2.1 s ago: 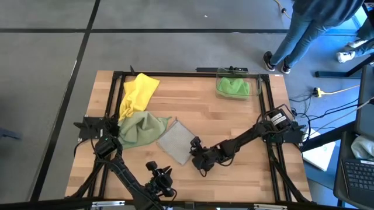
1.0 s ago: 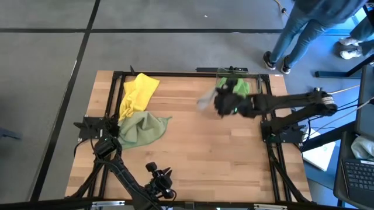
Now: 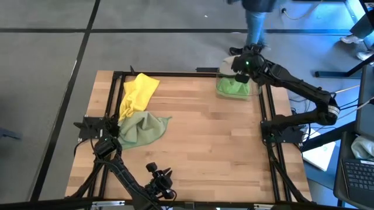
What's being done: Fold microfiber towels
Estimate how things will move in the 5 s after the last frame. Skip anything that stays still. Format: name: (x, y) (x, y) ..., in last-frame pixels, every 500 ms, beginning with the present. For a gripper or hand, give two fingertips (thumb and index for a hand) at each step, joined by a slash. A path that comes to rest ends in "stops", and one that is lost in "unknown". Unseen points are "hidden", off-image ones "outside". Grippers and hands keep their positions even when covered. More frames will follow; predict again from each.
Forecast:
gray towel: (230, 66) (230, 81) (229, 74) (229, 75) (228, 78) (228, 80) (228, 80) (228, 80) (227, 80) stops
hand on the left: outside outside outside outside outside outside outside outside (195, 208)/(199, 205) (194, 206)/(198, 200) (192, 204)/(196, 196)
robot's left gripper: (170, 168)/(171, 170) (170, 168)/(171, 170) (171, 167)/(172, 169) (182, 157)/(183, 159) (196, 104)/(200, 108) (230, 131)/(229, 138) (225, 117)/(223, 123) (219, 90)/(218, 97) (220, 72)/(220, 81) (218, 68)/(219, 76) (218, 66)/(219, 74)
robot's right gripper: (242, 57)/(242, 56) (241, 81)/(241, 81) (240, 68)/(241, 68) (240, 64)/(240, 64) (238, 71)/(238, 70) (236, 73)/(236, 72) (235, 73)/(236, 73) (235, 73)/(235, 73) (232, 74)/(233, 73) (230, 75)/(230, 75) (228, 76)/(228, 76)

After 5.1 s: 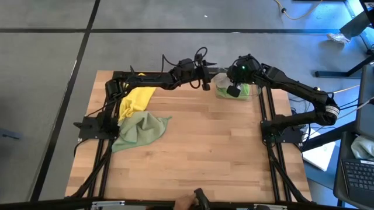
gray towel: (224, 80) (224, 80) (223, 80) (223, 81) (223, 81) (224, 82) (225, 83) (225, 83) (226, 83) (226, 75) (230, 71)
hand on the left: (192, 204)/(196, 195) (198, 208)/(203, 202) (196, 205)/(201, 197) (195, 202)/(199, 195) (197, 204)/(201, 198) (198, 205)/(203, 200) (198, 205)/(203, 200) (198, 205)/(203, 200) (199, 204)/(203, 199) (201, 196)/(205, 189) (208, 190)/(213, 183)
robot's left gripper: (217, 65)/(219, 73) (222, 73)/(222, 81) (221, 70)/(222, 78) (219, 68)/(220, 76) (220, 72)/(221, 78) (221, 77)/(221, 77) (221, 76)/(221, 76) (221, 76)/(221, 76) (221, 77)/(221, 77) (223, 62)/(223, 62) (232, 60)/(232, 60)
robot's right gripper: (227, 77)/(227, 76) (227, 76)/(227, 75) (226, 77)/(226, 77) (226, 79)/(226, 78) (226, 79)/(226, 79) (227, 81)/(228, 80) (230, 87)/(233, 80) (235, 85)/(238, 79) (237, 78)/(237, 78) (243, 63)/(243, 63) (252, 61)/(252, 60)

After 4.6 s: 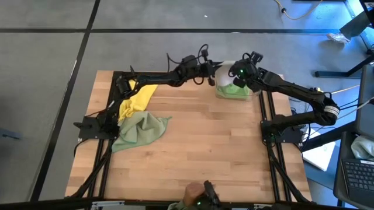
gray towel: (226, 73) (231, 70) (231, 71) (231, 72) (232, 76) (232, 81) (232, 82) (230, 81) stops
hand on the left: (202, 194)/(206, 187) (210, 188)/(214, 182) (208, 186)/(213, 179) (207, 184)/(213, 178) (209, 194)/(214, 189) (210, 204)/(216, 200) (207, 203)/(214, 197) (202, 195)/(209, 187) (202, 194)/(210, 186) (202, 190)/(209, 182) (202, 190)/(210, 182)
robot's left gripper: (224, 63)/(224, 63) (232, 59)/(232, 59) (230, 60)/(230, 60) (230, 61)/(230, 61) (229, 71)/(229, 72) (227, 83)/(227, 83) (228, 82)/(228, 83) (224, 75)/(224, 76) (224, 73)/(224, 74) (223, 71)/(223, 72) (224, 71)/(223, 75)
robot's right gripper: (245, 62)/(245, 62) (252, 61)/(252, 61) (251, 63)/(252, 63) (252, 64)/(252, 63) (249, 75)/(250, 74) (247, 85)/(247, 85) (246, 84)/(246, 84) (242, 83)/(242, 83) (243, 81)/(244, 81) (246, 83)/(247, 81) (247, 83)/(248, 81)

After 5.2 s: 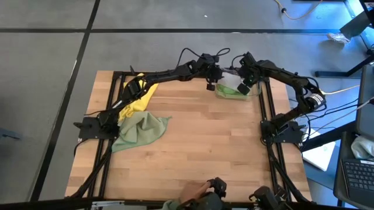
gray towel: (230, 80) (229, 79) (230, 79) (238, 85) stops
bright green towel: (234, 88) (234, 88) (234, 88) (238, 91) stops
hand on the left: (202, 191)/(210, 183) (194, 186)/(201, 176) (186, 196)/(193, 190) outside outside outside outside (181, 209)/(188, 205) outside outside outside
robot's left gripper: (225, 72)/(224, 76) (218, 65)/(218, 69) (209, 63)/(209, 66) (206, 67)/(206, 70) (206, 67)/(206, 70) (206, 69)/(206, 73) (207, 70)/(207, 73) (205, 86)/(205, 87) (188, 100)/(188, 100) (175, 116)/(175, 116) (162, 126)/(162, 127)
robot's right gripper: (248, 83)/(249, 82) (239, 82)/(241, 80) (227, 74)/(228, 73) (234, 87)/(234, 86) (232, 78)/(232, 78) (227, 85)/(227, 85) (229, 73)/(229, 73) (217, 93)/(218, 93) (208, 110)/(208, 110) (200, 117)/(200, 116) (193, 132)/(191, 126)

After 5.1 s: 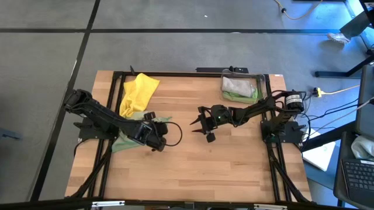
sage green towel: (139, 130) (139, 130) (139, 130) (147, 134) (152, 136) (153, 136) (153, 136) (153, 136) (153, 136) (154, 136) (161, 135)
robot's left gripper: (162, 126)/(163, 128) (164, 128)/(166, 135) (162, 123)/(164, 129) (178, 127)/(180, 133) (187, 129)/(189, 136) (166, 131)/(168, 138) (158, 130)/(161, 137) (158, 127)/(161, 133) (158, 126)/(161, 133) (158, 127)/(161, 134) (156, 128)/(158, 135)
robot's right gripper: (192, 132)/(190, 125) (194, 136)/(192, 130) (196, 136)/(194, 130) (195, 129)/(194, 123) (196, 128)/(195, 122) (188, 127)/(186, 121) (183, 120)/(181, 115) (185, 122)/(183, 118) (183, 123)/(181, 119) (186, 125)/(186, 125) (195, 127)/(195, 127)

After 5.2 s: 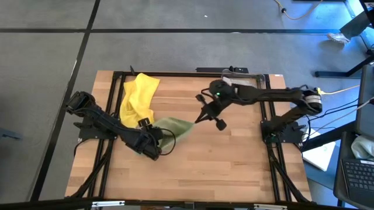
sage green towel: (164, 134) (174, 136) (184, 138) (191, 139) (191, 139) (191, 139) (191, 139) (191, 139) (191, 139) (192, 134) (194, 127)
robot's left gripper: (156, 129)/(158, 136) (155, 131)/(157, 138) (155, 131)/(157, 137) (153, 128)/(155, 134) (153, 126)/(155, 133) (152, 120)/(154, 127) (154, 120)/(157, 127) stops
robot's right gripper: (195, 123)/(195, 123) (201, 119)/(201, 118) (223, 137)/(223, 136) (224, 137)/(224, 136) (207, 127)/(206, 124) (184, 121)/(183, 115) (174, 118)/(173, 113) (175, 121)/(173, 117) (174, 124)/(173, 122) (174, 110)/(174, 110) (199, 90)/(199, 89)

